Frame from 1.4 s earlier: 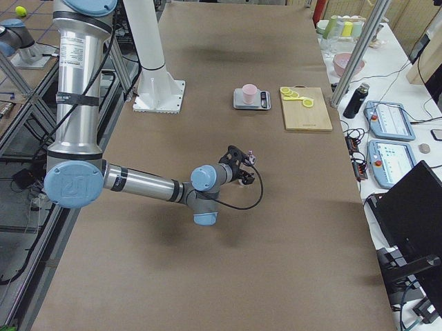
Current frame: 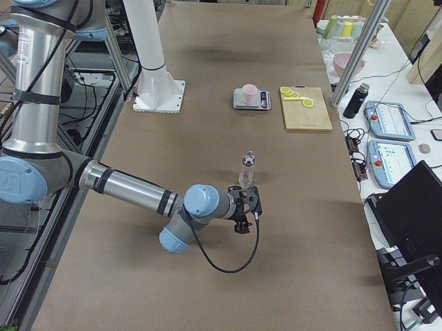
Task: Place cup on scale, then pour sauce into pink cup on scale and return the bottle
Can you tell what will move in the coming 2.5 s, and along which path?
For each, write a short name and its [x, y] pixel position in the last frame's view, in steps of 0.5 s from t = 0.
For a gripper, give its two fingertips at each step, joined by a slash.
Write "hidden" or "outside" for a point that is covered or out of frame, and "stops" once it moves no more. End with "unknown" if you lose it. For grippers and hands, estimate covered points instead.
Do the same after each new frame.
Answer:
robot's right gripper: [245, 197]/[250, 221] [253, 210]/[254, 235] [260, 211]/[260, 236] [249, 205]/[248, 230] [246, 202]/[244, 227] [258, 208]/[256, 233]

